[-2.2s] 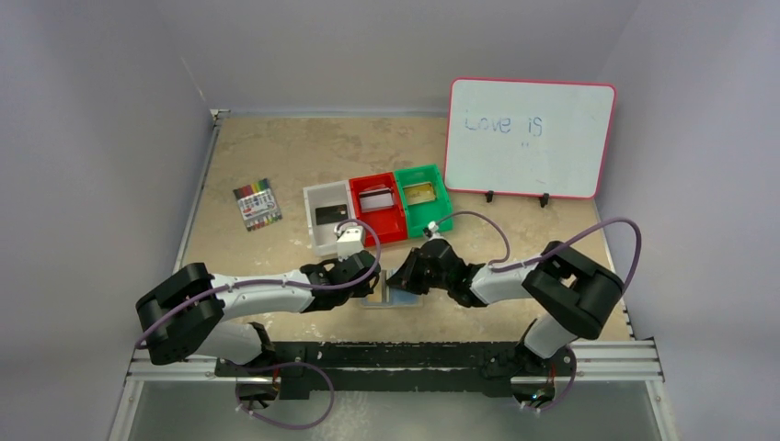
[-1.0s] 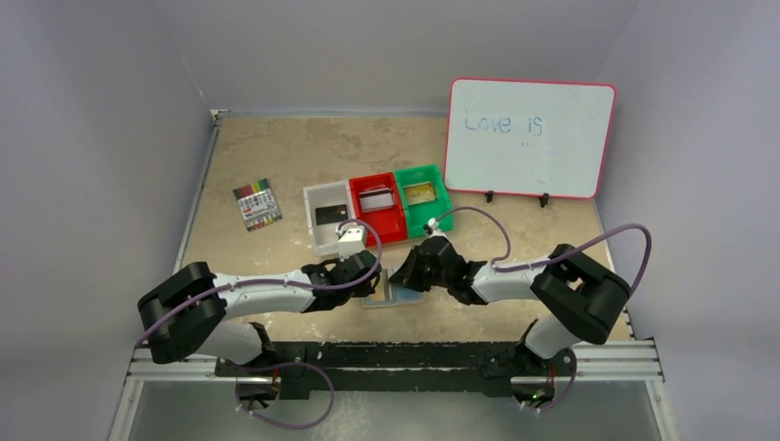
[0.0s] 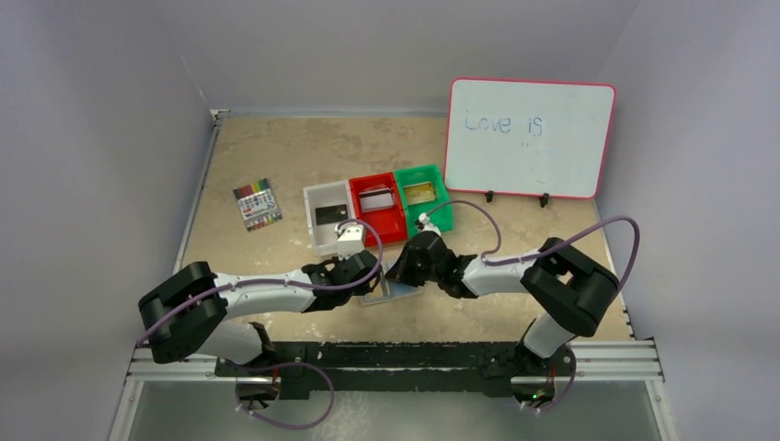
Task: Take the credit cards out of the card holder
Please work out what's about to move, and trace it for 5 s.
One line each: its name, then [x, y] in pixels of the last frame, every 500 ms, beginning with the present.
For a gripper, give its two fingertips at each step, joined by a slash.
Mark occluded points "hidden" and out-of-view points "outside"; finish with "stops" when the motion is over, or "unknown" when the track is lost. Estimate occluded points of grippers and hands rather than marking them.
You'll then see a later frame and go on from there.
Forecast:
open card holder: [390, 281] [392, 288] [394, 291] [394, 293] [394, 294] [393, 294] [392, 293] [392, 292] [393, 292] [397, 297] [400, 298]
robot's left gripper: [367, 280]/[367, 280] [369, 280]/[369, 280] [371, 285]/[371, 285] [371, 286]/[371, 286] [371, 286]/[371, 286] [370, 285]/[370, 285] [371, 285]/[371, 285] [371, 288]/[373, 289] [370, 287]/[370, 287] [373, 288]/[373, 288] [364, 293]/[377, 294]
robot's right gripper: [386, 276]/[386, 276] [391, 285]/[391, 285] [388, 286]/[390, 287] [387, 287]/[390, 289] [389, 289]/[391, 291] [389, 290]/[389, 290] [394, 292]/[394, 292] [387, 287]/[389, 288] [387, 287]/[387, 287] [394, 290]/[394, 290] [399, 292]/[399, 292]

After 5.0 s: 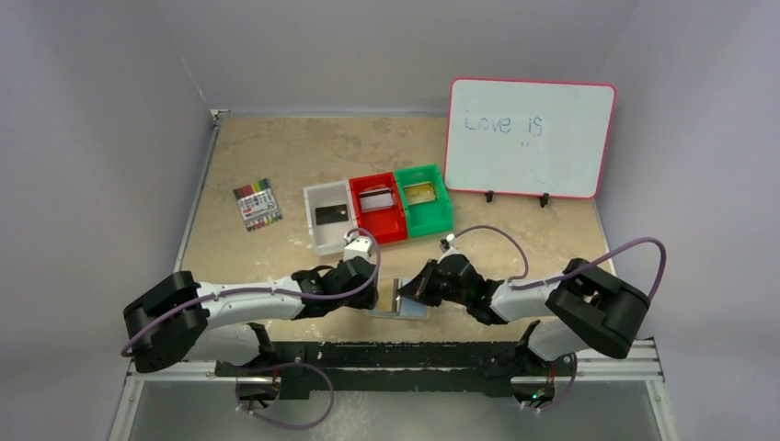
gold card with black stripe: [389, 295] [395, 295] [399, 297] [403, 300] [405, 299] [404, 300] [415, 292] [421, 281] [408, 273] [390, 284] [386, 293]
robot's left gripper: [364, 293]/[377, 295] [363, 294]/[376, 296] [364, 294]/[377, 296] [374, 288]/[387, 291] [374, 288]/[386, 291] [377, 290]/[388, 292] [378, 290]/[387, 292] [370, 287]/[387, 290] [359, 260]/[386, 265] [362, 249]/[382, 265] [369, 274]/[378, 293]
robot's right gripper: [399, 292]/[399, 292] [406, 292]/[406, 292] [411, 295]/[411, 295] [414, 297]/[414, 297] [416, 296]/[416, 296] [408, 297]/[411, 298] [417, 291]/[417, 291] [432, 281]/[432, 281] [415, 268]/[415, 268] [393, 280]/[393, 280] [387, 290]/[387, 290]

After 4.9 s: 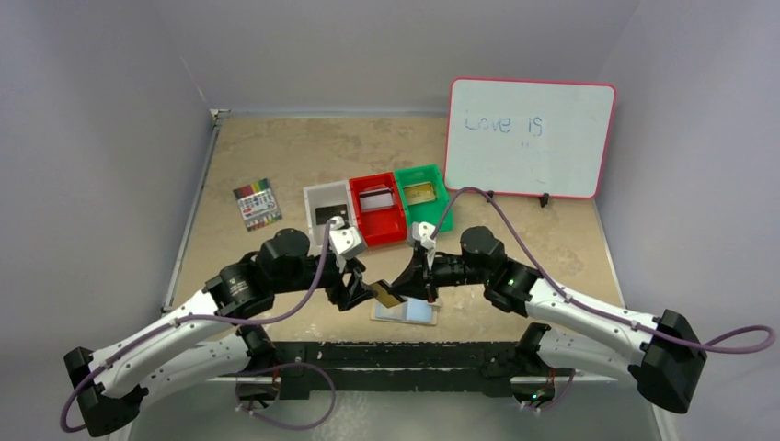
gold card with black stripe: [386, 294] [385, 292] [384, 290] [384, 290] [383, 288] [392, 251] [417, 218] [417, 199] hidden hidden hidden
robot's left gripper: [367, 271]/[377, 291] [378, 295]/[378, 295] [377, 293]/[377, 293] [377, 292]/[377, 292] [375, 290]/[375, 291] [342, 243]/[362, 264] [308, 236]/[336, 247] [291, 230]/[322, 238] stops
robot's right gripper: [388, 290]/[388, 290] [386, 291]/[386, 289] [384, 291]/[384, 283] [382, 291]/[382, 284] [382, 288]/[382, 288] [395, 251]/[395, 251] [427, 209]/[427, 209] [431, 184]/[431, 184] [424, 182]/[424, 182] [422, 189]/[422, 189] [419, 187]/[419, 187]

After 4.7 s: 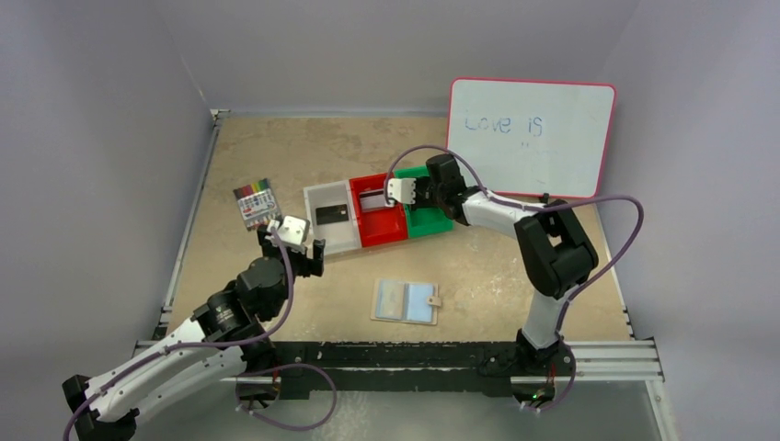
robot's right gripper: [420, 188]/[420, 188] [419, 183]/[419, 183] [421, 185]/[421, 182] [420, 179]/[421, 176] [421, 196]/[421, 196] [423, 214]/[423, 214] [417, 203]/[417, 203] [416, 201]/[416, 201] [418, 194]/[420, 194] [427, 203]/[452, 205] [408, 256]/[431, 259]

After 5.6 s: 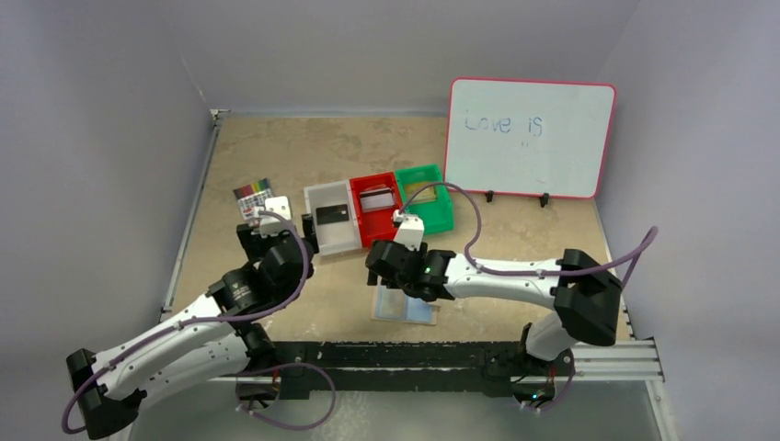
open card holder: [406, 302] [406, 302] [409, 302] [414, 302] [425, 304] [437, 306] [441, 306] [445, 306] stops
plain gold card: [390, 300] hidden hidden hidden hidden hidden [428, 302] [431, 303] stops
robot's left gripper: [263, 231]/[301, 223] [244, 232]/[281, 217] [247, 232]/[285, 219] [245, 233]/[283, 219] [251, 232]/[289, 220] [289, 231]/[324, 225] [374, 251]/[398, 253] [414, 285]/[434, 288] [434, 289]/[445, 288] [435, 288]/[442, 286] [444, 292]/[447, 292]
robot's right gripper: [373, 271]/[402, 272] [368, 293]/[394, 292] [381, 299]/[401, 298] [389, 299]/[392, 299] [401, 299]/[401, 299] [423, 301]/[427, 303] [436, 304]/[436, 304] [439, 304]/[439, 304] [441, 305]/[442, 305] stops

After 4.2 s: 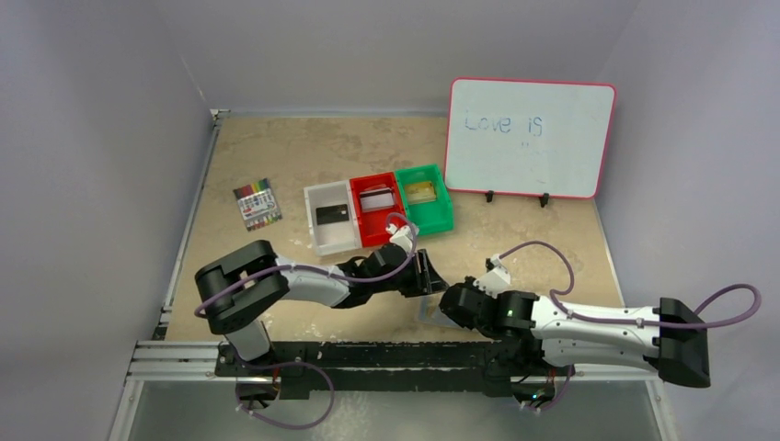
open card holder: [448, 307] [449, 307] [450, 308] [451, 309] [452, 309] [450, 309] [449, 308] [449, 308] [446, 307] [420, 297] [414, 295]
plain gold card: [436, 303] [436, 304] [437, 305] hidden hidden hidden [441, 306] [442, 307] [440, 306] [412, 298] [406, 297]
robot's left gripper: [439, 288]/[448, 286] [435, 288]/[439, 287] [445, 293]/[447, 292] [463, 307]/[464, 307] [467, 315]/[468, 315] [443, 306]/[446, 306] [411, 277]/[414, 277] [401, 282]/[406, 282] [401, 282]/[406, 282] [384, 275]/[391, 274] [385, 292]/[395, 291]
robot's right gripper: [442, 304]/[442, 305] [443, 304]/[444, 305] [441, 296]/[451, 303] [458, 285]/[471, 297] [458, 286]/[472, 299] [456, 295]/[464, 302] [445, 282]/[452, 288] [441, 289]/[448, 294] [443, 294]/[451, 300] [411, 286]/[418, 289] [402, 285]/[408, 287]

